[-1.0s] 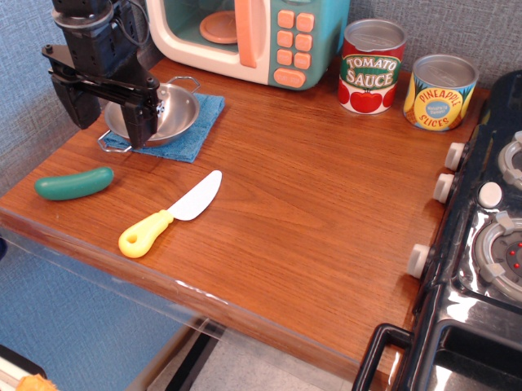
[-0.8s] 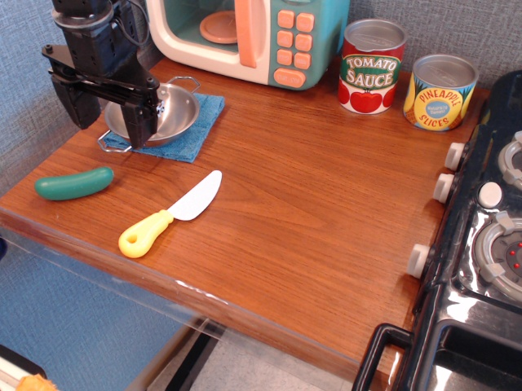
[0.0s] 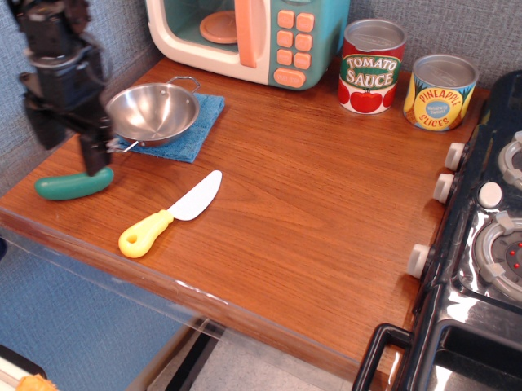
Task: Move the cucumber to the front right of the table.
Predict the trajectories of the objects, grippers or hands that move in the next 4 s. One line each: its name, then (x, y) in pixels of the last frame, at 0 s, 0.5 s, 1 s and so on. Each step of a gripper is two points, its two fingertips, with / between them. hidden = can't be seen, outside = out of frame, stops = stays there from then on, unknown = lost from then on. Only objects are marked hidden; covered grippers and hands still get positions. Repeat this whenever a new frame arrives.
green toy cucumber: (74, 185) (74, 185) (74, 185) (74, 186) (76, 193) (132, 203) (222, 209) (290, 264) (304, 275)
black robot gripper: (50, 146)/(95, 173) (18, 167)/(57, 195) (21, 185)/(58, 212) (44, 186)/(76, 208) (60, 192)/(85, 209) (118, 205)/(144, 220) (206, 213)/(237, 227) (271, 266)/(305, 284) (268, 261)/(330, 293)

